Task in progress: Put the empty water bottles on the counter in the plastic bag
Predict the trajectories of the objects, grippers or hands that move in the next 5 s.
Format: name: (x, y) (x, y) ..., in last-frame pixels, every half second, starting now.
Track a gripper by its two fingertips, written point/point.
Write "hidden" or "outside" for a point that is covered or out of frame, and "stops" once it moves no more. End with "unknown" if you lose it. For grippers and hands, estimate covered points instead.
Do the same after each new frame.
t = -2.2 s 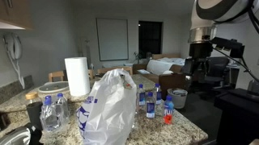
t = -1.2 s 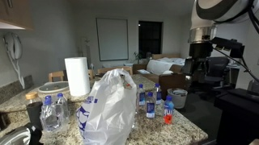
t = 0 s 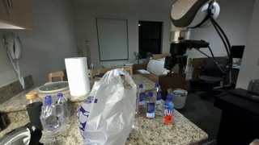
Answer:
Fiji water bottle with red flower label: (168, 110) (168, 110) (168, 110) (168, 110) (169, 110) (169, 111) (170, 112) (170, 112) (170, 112) (169, 110) (166, 98)
gripper: (180, 74)/(170, 77) (181, 81)/(171, 84) (173, 89)/(164, 93) (169, 96)/(160, 101) (169, 100)/(162, 103) (166, 101)/(164, 102) (169, 97)/(163, 99) (176, 98)/(165, 102) (174, 100)/(168, 102) (173, 100)/(169, 101) (174, 90)/(170, 91)

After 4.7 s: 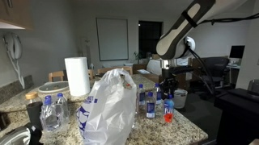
Fiji water bottle with red flower label: (168, 109) (163, 89) (141, 68) (110, 67) (106, 74) (114, 79) (117, 107) (111, 129) (111, 131) stops
gripper: (172, 98)/(168, 99) (174, 79)/(170, 80) (149, 55)/(145, 54) (117, 54)/(112, 53) (113, 62)/(108, 61) (121, 66)/(115, 65) (121, 74)/(111, 73) (125, 66)/(110, 63) (139, 63)/(126, 59) (156, 63)/(144, 61) (164, 69)/(152, 69)

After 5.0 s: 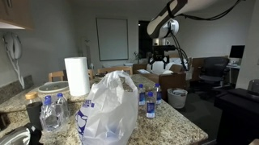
clear water bottle with blue cap: (157, 94) (157, 94) (157, 94) (157, 94) (157, 94) (157, 94) (158, 94) (159, 93) (159, 85) (155, 78) (142, 73)
gripper: (164, 69)/(152, 69) (163, 69)/(152, 69) (162, 73)/(152, 74) (164, 79)/(153, 81) (165, 82)/(154, 85) (162, 84)/(154, 87) (159, 85)/(156, 86) (159, 84)/(156, 86) (159, 77)/(155, 78) (156, 68)/(152, 69) (143, 62)/(140, 63)

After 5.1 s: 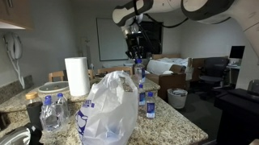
clear water bottle with blue cap: (140, 72) (126, 79) (119, 80) (116, 82) (118, 89) (122, 101) (124, 107) stops
gripper: (141, 62)/(137, 63) (125, 68)/(122, 69) (116, 70)/(112, 71) (114, 67)/(110, 70) (121, 72)/(116, 75) (121, 68)/(113, 73) (129, 58)/(120, 61) (137, 64)/(127, 66) (142, 73)/(133, 72) (143, 75)/(134, 75) (144, 83)/(135, 85)

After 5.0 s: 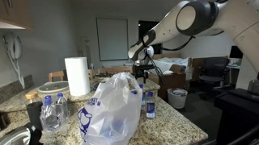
clear water bottle with blue cap: (141, 95) (141, 95) (142, 96) (142, 96) (142, 96) (143, 96) (143, 96) (143, 88) (134, 83) (120, 86) (109, 86)
gripper: (144, 83)/(135, 85) (143, 88)/(136, 90) (141, 88)/(138, 89) (141, 86)/(137, 88) (145, 83)/(136, 86) (145, 86)/(139, 88) (145, 87)/(141, 88) (144, 79)/(140, 80) (135, 72)/(132, 73) (119, 73)/(116, 75) (109, 71)/(105, 73)

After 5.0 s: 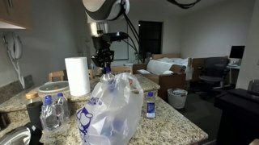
clear water bottle with blue cap: (124, 107) (124, 108) (129, 118) (131, 123) stops
clear water bottle with blue cap: (109, 86) (115, 92) (125, 108) (129, 115) (130, 117) stops
white plastic bag with purple logo: (112, 112) (112, 112) (117, 113) (118, 115) stops
gripper: (109, 71)/(105, 73) (114, 73)/(109, 76) (123, 71)/(114, 76) (138, 66)/(130, 70) (155, 70)/(150, 73) (153, 83)/(149, 86) (151, 87)/(147, 90) (151, 88)/(148, 92) (144, 85)/(143, 90) (148, 87)/(148, 92) (149, 88)/(149, 93)

